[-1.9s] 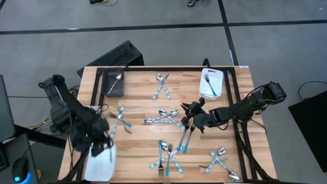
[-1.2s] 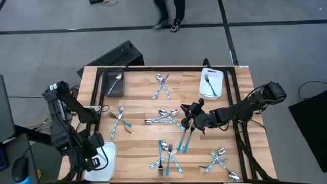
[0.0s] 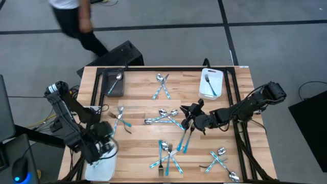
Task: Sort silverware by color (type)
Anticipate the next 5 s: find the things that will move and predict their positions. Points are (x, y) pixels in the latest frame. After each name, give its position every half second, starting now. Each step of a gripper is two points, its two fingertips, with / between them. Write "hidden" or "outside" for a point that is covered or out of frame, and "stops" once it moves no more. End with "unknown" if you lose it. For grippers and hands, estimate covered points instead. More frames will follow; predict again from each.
robot's left gripper: (110, 127)/(112, 133) (139, 113)/(141, 118) (134, 126)/(136, 131) (114, 128)/(116, 133) (123, 110)/(126, 115) (127, 107)/(130, 112) (127, 104)/(131, 108) (128, 106)/(131, 109) (133, 109)/(136, 113) stops
robot's right gripper: (180, 107)/(181, 106) (181, 116)/(182, 114) (188, 112)/(189, 111) (186, 115)/(187, 113) (182, 113)/(183, 112) (193, 114)/(194, 112) (199, 122)/(202, 117) (202, 127)/(204, 123) (194, 123)/(197, 119) (195, 128)/(197, 125) (200, 123)/(200, 123)

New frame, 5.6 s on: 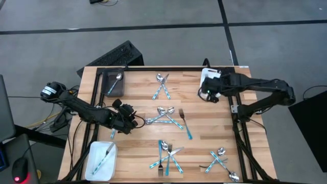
fork with teal handle: hidden hidden (215, 78) (215, 78) (213, 79) (209, 83) (205, 87) stops
small white plastic bin: (212, 83) (216, 80) (217, 80) (216, 80) (216, 80) (212, 84) (207, 87) stops
fork with teal handle: hidden hidden (215, 81) (215, 81) (215, 81) (210, 85) (205, 89) stops
robot's left gripper: (133, 106)/(136, 110) (133, 106)/(136, 110) (133, 106)/(136, 110) (133, 106)/(136, 110) (133, 106)/(136, 110) (133, 106)/(136, 110) (133, 106)/(136, 110) (133, 106)/(136, 110) (133, 107)/(136, 111) (136, 108)/(139, 112) (143, 111)/(145, 116)
robot's right gripper: (213, 82)/(213, 82) (216, 73)/(217, 73) (225, 69)/(225, 69) (221, 73)/(221, 73) (218, 74)/(219, 74) (215, 79)/(216, 78) (214, 75)/(216, 72) (206, 77)/(208, 74) (190, 88)/(192, 86) (182, 102)/(183, 99) (174, 114)/(174, 111)

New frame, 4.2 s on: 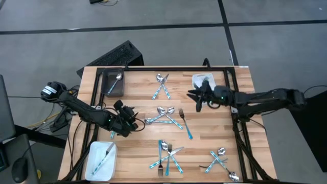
robot's left gripper: (135, 108)/(138, 112) (138, 109)/(141, 113) (145, 112)/(147, 117) (135, 109)/(136, 114) (122, 100)/(123, 106) (122, 96)/(124, 102) (122, 98)/(124, 104) (123, 99)/(124, 105) stops
robot's right gripper: (187, 94)/(188, 91) (178, 106)/(179, 103) (169, 119)/(170, 116) (169, 121)/(169, 117) (179, 116)/(181, 113) (183, 120)/(186, 118) stops

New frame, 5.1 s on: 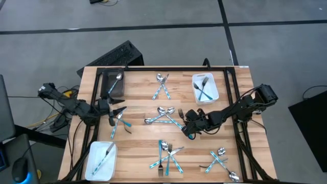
robot's left gripper: (125, 101)/(127, 107) (124, 101)/(125, 107) (125, 106)/(126, 111) (123, 107)/(124, 112) stops

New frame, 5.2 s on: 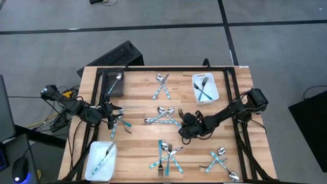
fork with teal handle: (185, 124) (187, 123) (194, 111) (197, 103) (201, 95) (205, 85) (205, 89) stops
robot's left gripper: (123, 109)/(124, 114) (121, 104)/(123, 109) (121, 104)/(124, 108) (118, 95)/(121, 98) (115, 91)/(119, 93) (117, 94)/(121, 97) (117, 93)/(120, 96) (117, 94)/(121, 97) (119, 97)/(122, 100) (118, 95)/(121, 98) (117, 94)/(120, 97)
robot's right gripper: (183, 123)/(186, 119) (186, 121)/(186, 121) (191, 108)/(191, 108) (194, 102)/(194, 101) (203, 85)/(204, 85) (207, 81)/(207, 81) (204, 87)/(205, 86) (201, 88)/(206, 85) (196, 113)/(199, 109) (208, 139)/(210, 136) (220, 151)/(222, 149)

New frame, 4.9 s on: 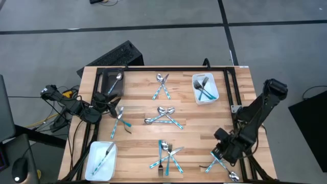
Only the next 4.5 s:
spoon with blue patterned handle: (225, 167) (225, 167) (225, 167) (225, 167) (225, 166) (224, 165) (218, 159) (202, 139) (186, 114) (171, 113)
spoon with blue patterned handle: (215, 160) (215, 160) (215, 160) (215, 160) (215, 160) (215, 159) (215, 157) hidden (212, 151) (212, 151)
robot's left gripper: (118, 95)/(121, 98) (117, 94)/(120, 97) (117, 94)/(120, 97) (119, 95)/(122, 99) (119, 96)/(122, 99) (119, 96)/(122, 99) (119, 95)/(122, 99) (124, 97)/(127, 101) (135, 102)/(138, 107) (149, 107)/(149, 113)
robot's right gripper: (217, 148)/(220, 145) (221, 161)/(224, 158) (222, 160)/(225, 157) (222, 163)/(225, 160) (223, 168)/(226, 165) (223, 166)/(224, 165) (217, 156)/(218, 155) (192, 130)/(193, 129) (182, 99)/(183, 99) (161, 108)/(161, 107)

